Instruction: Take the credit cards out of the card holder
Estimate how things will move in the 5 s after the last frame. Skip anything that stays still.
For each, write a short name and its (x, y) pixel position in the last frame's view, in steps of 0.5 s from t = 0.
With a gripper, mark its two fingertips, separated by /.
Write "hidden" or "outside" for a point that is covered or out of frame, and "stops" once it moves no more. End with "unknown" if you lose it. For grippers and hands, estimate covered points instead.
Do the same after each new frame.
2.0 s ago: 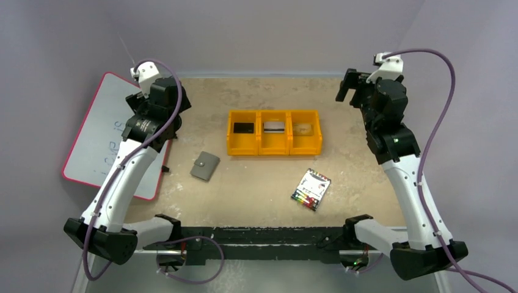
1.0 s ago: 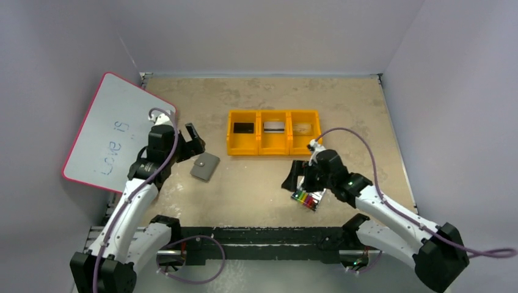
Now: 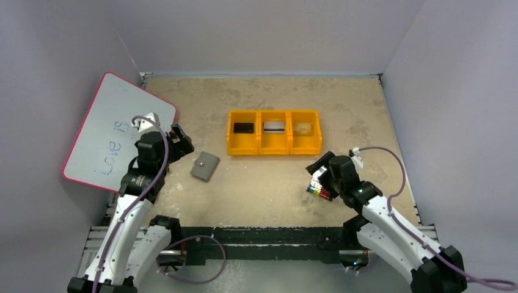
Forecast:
pack of coloured markers: (325, 181) (341, 183) (357, 185) (361, 189) stops
grey card holder: (205, 166) (205, 166) (205, 166) (205, 166) (206, 165) (209, 164) (210, 163) (213, 163) (217, 163) (231, 173) (252, 196)
robot's left gripper: (166, 149)/(189, 139) (165, 152)/(188, 140) (166, 154)/(189, 143) (174, 166)/(194, 151) (191, 178)/(209, 168) (204, 174)/(212, 171) (191, 150)/(214, 142) (196, 162)/(217, 156) (204, 163)/(217, 159) (219, 174)/(228, 171) (233, 176)/(253, 174)
robot's right gripper: (308, 168)/(322, 183) (291, 170)/(308, 178) (326, 157)/(340, 173) (335, 140)/(351, 151) (320, 151)/(334, 157) (319, 152)/(332, 158) (319, 153)/(333, 159) (319, 156)/(333, 163) (319, 156)/(333, 163) (319, 156)/(333, 163) (302, 170)/(315, 174)

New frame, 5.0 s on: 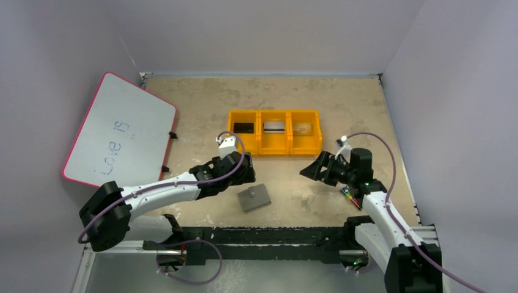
grey card holder: (253, 197) (253, 197) (254, 197) (255, 197) (257, 197) (258, 198) (259, 199) (260, 198) (263, 193) stops
robot's left gripper: (233, 175)/(253, 173) (228, 174)/(249, 174) (228, 178)/(247, 176) (244, 185)/(258, 183) (237, 184)/(250, 181) (243, 191)/(258, 192) (249, 194)/(260, 196) (251, 194)/(258, 195) (249, 187)/(255, 187) (243, 181)/(262, 180) (238, 183)/(262, 181)
robot's right gripper: (301, 172)/(313, 176) (278, 196)/(287, 198) (257, 203)/(267, 207) (258, 177)/(267, 185) (266, 170)/(278, 176) (269, 188)/(280, 194) (265, 188)/(274, 194) (267, 190)/(271, 192) (272, 185)/(272, 185) (272, 180)/(276, 181) (278, 174)/(293, 182)

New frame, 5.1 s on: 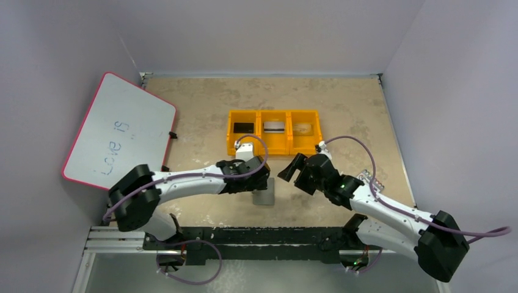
grey card holder: (264, 191) (264, 191) (264, 191) (264, 190) (264, 186) (264, 188) (257, 192) (254, 195) (254, 194) stops
robot's left gripper: (239, 184)/(262, 183) (246, 185)/(260, 185) (250, 187)/(258, 187) (252, 183)/(254, 183) (261, 175)/(263, 175) (243, 182)/(245, 182) (231, 188)/(233, 187) (224, 187)/(237, 181) (237, 182)/(245, 176) (240, 190)/(245, 187) (236, 192)/(241, 189)
robot's right gripper: (279, 175)/(294, 183) (287, 172)/(302, 181) (286, 175)/(300, 185) (281, 180)/(295, 188) (276, 176)/(290, 184) (271, 180)/(279, 183) (249, 178)/(252, 179) (244, 188)/(246, 188) (245, 187)/(247, 187) (247, 187)/(249, 188) (255, 175)/(261, 176)

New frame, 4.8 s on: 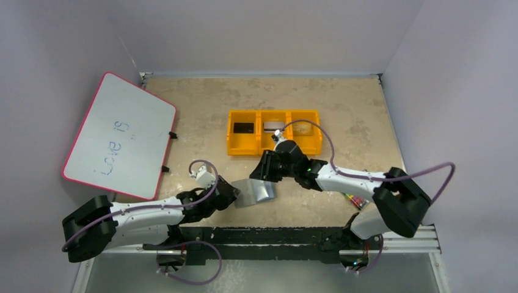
robot's left gripper: (235, 194)/(239, 190) (240, 190)/(245, 188) (239, 190)/(245, 188) (239, 189)/(245, 187) (240, 190)/(245, 188) (240, 191)/(245, 189) (238, 187)/(243, 185) (232, 189)/(237, 186) (233, 184)/(238, 181) (243, 188)/(247, 185) (248, 186)/(252, 184)
robot's right gripper: (251, 176)/(256, 177) (262, 182)/(270, 183) (262, 181)/(270, 183) (264, 179)/(271, 181) (266, 179)/(274, 181) (261, 183)/(266, 184) (248, 185)/(253, 185) (240, 188)/(244, 188) (246, 192)/(246, 192) (249, 192)/(249, 192) (258, 180)/(258, 180)

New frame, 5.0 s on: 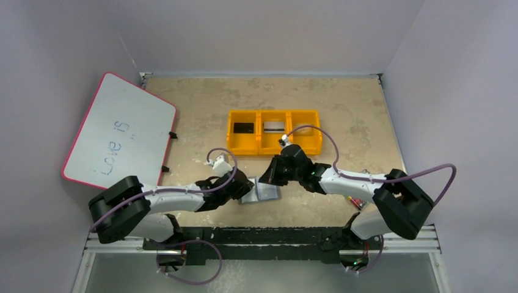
robot's left gripper: (249, 186)/(252, 183) (256, 186)/(261, 183) (257, 187)/(262, 185) (257, 187)/(262, 185) (257, 187)/(259, 185) (255, 187)/(258, 186) (254, 189)/(256, 188) (262, 187)/(264, 187) stops
robot's right gripper: (259, 180)/(259, 180) (269, 185)/(270, 185) (271, 184)/(273, 184) (272, 186)/(272, 186) (270, 185)/(270, 185) (269, 185)/(269, 185) (268, 185)/(268, 185) (271, 181)/(272, 181) (275, 189)/(275, 189) stops

